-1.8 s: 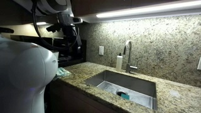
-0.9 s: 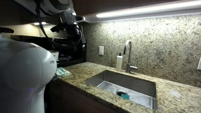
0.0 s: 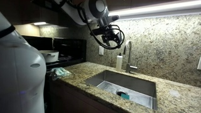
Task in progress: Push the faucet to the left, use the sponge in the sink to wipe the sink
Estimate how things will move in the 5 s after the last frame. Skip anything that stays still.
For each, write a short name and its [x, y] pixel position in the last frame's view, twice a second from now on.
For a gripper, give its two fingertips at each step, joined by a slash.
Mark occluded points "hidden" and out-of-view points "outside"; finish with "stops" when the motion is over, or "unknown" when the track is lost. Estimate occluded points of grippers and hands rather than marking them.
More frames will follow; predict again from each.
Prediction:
gripper: [119, 48]/[110, 48] [133, 43]/[123, 43] [135, 51]/[126, 50] [137, 53]/[128, 51] [135, 53]/[127, 52] [135, 52]/[127, 51] [147, 46]/[137, 44] [142, 40]/[133, 37] [143, 53]/[135, 49] [140, 57]/[133, 53] [142, 43]/[134, 40]

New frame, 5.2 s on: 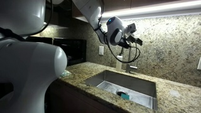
gripper: [141, 45]/[133, 43] [140, 54]/[132, 51] [131, 46]/[124, 44] [128, 46]/[121, 44] [119, 46]/[112, 44] [124, 46]/[117, 45] [123, 46]/[116, 45] [119, 47]/[113, 46] [112, 44]/[106, 42] [106, 44]/[100, 42] [105, 40]/[99, 38]

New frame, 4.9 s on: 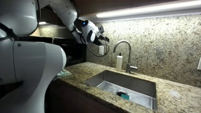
gripper: [108, 42]/[103, 40] [96, 47]/[90, 44] [105, 60]/[100, 56] [115, 59]/[109, 57] [115, 59]/[110, 57] [121, 69]/[115, 65] [125, 77]/[118, 72] [124, 77]/[117, 72] [126, 81]/[119, 77] [132, 93]/[123, 89] [136, 98]/[126, 93]

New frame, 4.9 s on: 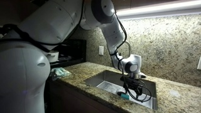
teal and yellow sponge: [125, 97] [125, 97] [125, 97] [125, 97] [125, 97] [125, 97] [123, 96] [121, 94] [117, 91] [118, 92] [120, 94]
gripper: [137, 99]/[127, 94] [128, 97]/[119, 92] [128, 100]/[119, 95] [131, 98]/[122, 94] [131, 100]/[122, 96] [129, 99]/[123, 97] [124, 97]/[123, 97] [122, 96]/[121, 95] [117, 89]/[116, 89] [122, 92]/[117, 90] [131, 94]/[122, 91]

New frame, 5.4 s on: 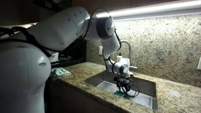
teal and yellow sponge: [120, 94] [120, 94] [120, 94] [120, 94] [123, 95] [129, 99] [135, 101] [141, 103] [146, 104] [145, 101] [145, 102]
gripper: [127, 94]/[120, 91] [124, 94]/[122, 93] [119, 93]/[119, 93] [119, 94]/[119, 94] [121, 96]/[121, 96] [127, 100]/[127, 100] [130, 101]/[130, 101] [141, 105]/[141, 105] [146, 104]/[145, 104] [143, 97]/[143, 97] [140, 92]/[140, 92]

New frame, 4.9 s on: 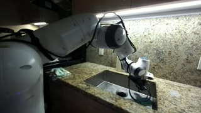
gripper: [140, 92]/[139, 92] [146, 99]/[143, 96] [144, 101]/[143, 100] [143, 102]/[142, 102] [141, 102]/[141, 102] [142, 100]/[142, 99] [142, 100]/[142, 100] [139, 96]/[139, 96] [139, 91]/[139, 91] [143, 91]/[143, 91] [143, 101]/[143, 100]

